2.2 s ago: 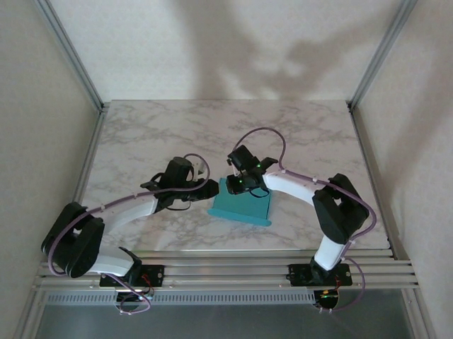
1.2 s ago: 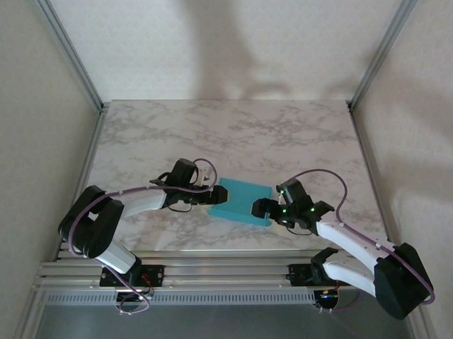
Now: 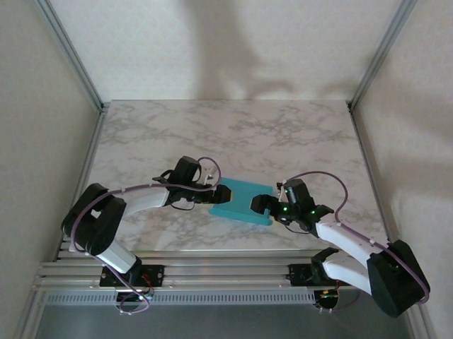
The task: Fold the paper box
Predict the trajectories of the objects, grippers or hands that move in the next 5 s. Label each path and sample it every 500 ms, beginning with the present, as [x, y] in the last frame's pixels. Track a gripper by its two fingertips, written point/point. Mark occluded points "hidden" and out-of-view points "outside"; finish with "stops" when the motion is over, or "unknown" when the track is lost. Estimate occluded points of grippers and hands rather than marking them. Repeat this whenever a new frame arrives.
teal paper box: [243, 201] [245, 193] [247, 190] [246, 189] [245, 189] stops
robot's left gripper: [216, 198]/[231, 198] [217, 190]/[232, 189] [218, 182]/[234, 180] [217, 180]/[232, 175] [215, 180]/[231, 175] [212, 178]/[227, 173] [210, 176]/[226, 172] [202, 166]/[218, 168] [205, 168]/[216, 172] [207, 172]/[216, 176] [211, 172]/[217, 175]
robot's right gripper: [252, 205]/[269, 213] [256, 191]/[274, 200] [258, 185]/[275, 196] [258, 178]/[275, 190] [256, 179]/[273, 191] [256, 179]/[273, 189] [257, 177]/[275, 187] [266, 180]/[285, 184] [274, 184]/[286, 184] [273, 185]/[281, 184] [273, 184]/[278, 183]

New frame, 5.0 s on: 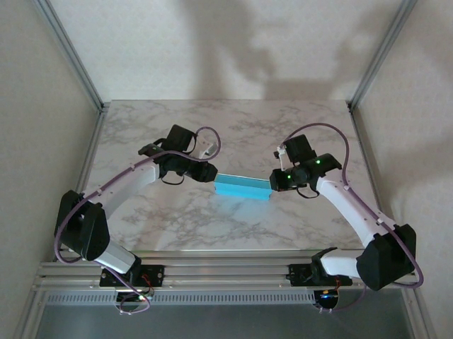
teal paper box: [243, 186] [242, 186] [243, 186] [243, 185] [244, 186] [246, 187] [248, 189] [251, 197] [251, 201] [248, 196] [247, 196]
robot's left gripper: [211, 172]/[217, 175] [213, 174]/[216, 176] [215, 174]/[216, 175] [216, 173]/[216, 173] [218, 172]/[218, 173] [220, 172]/[221, 172] [221, 172]/[222, 172] [224, 183]/[224, 183] [224, 181]/[225, 181] [220, 179]/[220, 179] [219, 179]/[219, 179]
robot's right gripper: [273, 184]/[278, 183] [273, 183]/[275, 183] [274, 182]/[274, 182] [273, 181]/[273, 181] [273, 182]/[273, 182] [275, 181]/[275, 181] [276, 180]/[276, 180] [278, 181]/[283, 182] [284, 187]/[284, 187] [280, 182]/[286, 183] [275, 186]/[282, 185]

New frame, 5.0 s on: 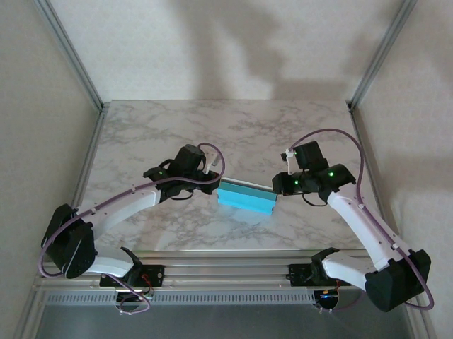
robot's left gripper: [219, 179]/[219, 179] [219, 179]/[219, 179] [219, 179]/[219, 179] [219, 179]/[219, 179] [218, 179]/[218, 179] [217, 178]/[220, 178] [219, 175]/[222, 176] [208, 171]/[216, 174] [201, 176]/[208, 178] [208, 179]/[212, 180] [211, 177]/[215, 179]
robot's right gripper: [275, 186]/[282, 185] [276, 190]/[283, 189] [278, 190]/[278, 190] [278, 187]/[278, 187] [278, 189]/[278, 189] [263, 190]/[287, 184] [245, 196]/[263, 179] [234, 201]/[247, 181] [235, 200]/[245, 185] [238, 200]/[245, 189] [240, 196]/[243, 190]

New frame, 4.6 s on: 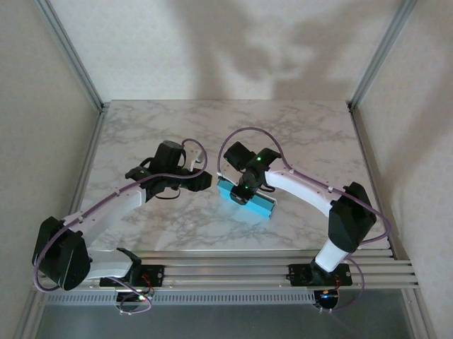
robot's left gripper: [208, 179]/[212, 180] [212, 178]/[216, 179] [217, 174]/[222, 176] [212, 170]/[219, 174] [217, 168]/[222, 172] [219, 174]/[222, 176] [218, 174]/[224, 177] [218, 170]/[222, 173] [219, 171]/[223, 174] [223, 174]/[223, 174] [223, 175]/[223, 175]

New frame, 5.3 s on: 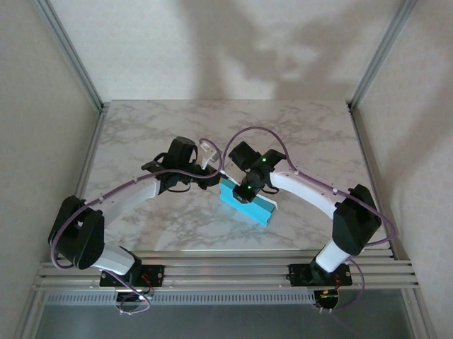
robot's right gripper: [240, 197]/[243, 193] [240, 197]/[243, 193] [239, 198]/[244, 192] [237, 196]/[245, 187] [266, 185]/[276, 182] [283, 201]/[290, 200] [279, 199]/[284, 199] [277, 201]/[283, 201] [280, 198]/[286, 197] [276, 195]/[281, 194] [279, 192]/[282, 191]

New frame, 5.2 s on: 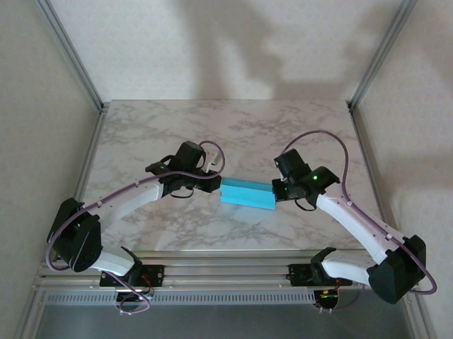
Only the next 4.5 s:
robot's right gripper: [279, 190]/[282, 190] [281, 189]/[281, 189] [280, 187]/[280, 187] [280, 189]/[280, 189] [280, 188]/[280, 188] [280, 185]/[280, 185] [280, 185]/[280, 185] [283, 187]/[283, 187] [285, 188]/[285, 188] [283, 184]/[293, 186]

